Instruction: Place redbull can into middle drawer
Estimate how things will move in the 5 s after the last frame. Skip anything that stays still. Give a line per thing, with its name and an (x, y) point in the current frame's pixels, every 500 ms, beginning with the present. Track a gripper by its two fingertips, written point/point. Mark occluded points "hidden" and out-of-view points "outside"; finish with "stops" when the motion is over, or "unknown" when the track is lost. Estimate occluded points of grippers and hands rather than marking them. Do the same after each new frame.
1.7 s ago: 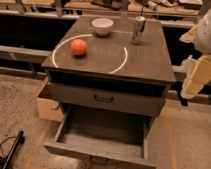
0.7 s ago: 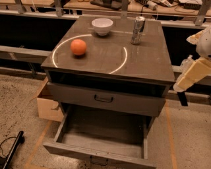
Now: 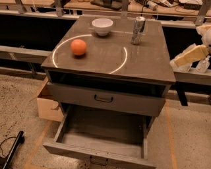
silver Red Bull can: (138, 31) (138, 31) (138, 31) (138, 31) (138, 31) (138, 31) (138, 31) (138, 31) (137, 31) (140, 29) (150, 24)
robot gripper with yellow fingers: (171, 64)/(197, 29) (160, 53)/(186, 26) (155, 49)/(181, 26) (150, 48)/(176, 27) (141, 45)/(167, 27) (134, 43)/(158, 26) (129, 43)/(151, 28) (127, 38)/(149, 25) (129, 34)/(142, 25) (133, 30)/(142, 24) (143, 25)/(153, 20)

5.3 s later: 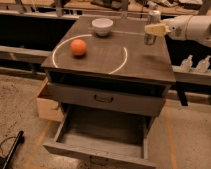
silver Red Bull can: (152, 28) (150, 29) (149, 33) (147, 41) (141, 58) (133, 76) (122, 95) (121, 98) (114, 114) (107, 127) (101, 132)
robot gripper with yellow fingers: (145, 29)/(155, 23) (144, 30)/(154, 24) (142, 34)/(153, 27) (140, 42)/(151, 35) (134, 60)/(145, 51) (127, 79)/(138, 68) (115, 100)/(125, 87) (114, 103)/(124, 90) (108, 118)/(117, 106) (101, 132)/(110, 120) (96, 136)/(104, 126)

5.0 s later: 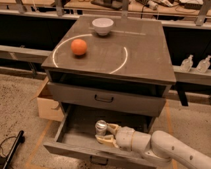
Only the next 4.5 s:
silver Red Bull can: (101, 132) (96, 132) (93, 132) (91, 131) (90, 131) (89, 132) (88, 132) (88, 133) stops
robot gripper with yellow fingers: (96, 136)/(104, 126) (91, 136)/(98, 126) (88, 136)/(95, 126) (87, 135)/(94, 125) (87, 134)/(93, 125) (86, 135)/(92, 126) (85, 136)/(91, 126) (85, 137)/(91, 127) (89, 138)/(96, 126) (93, 139)/(100, 126)

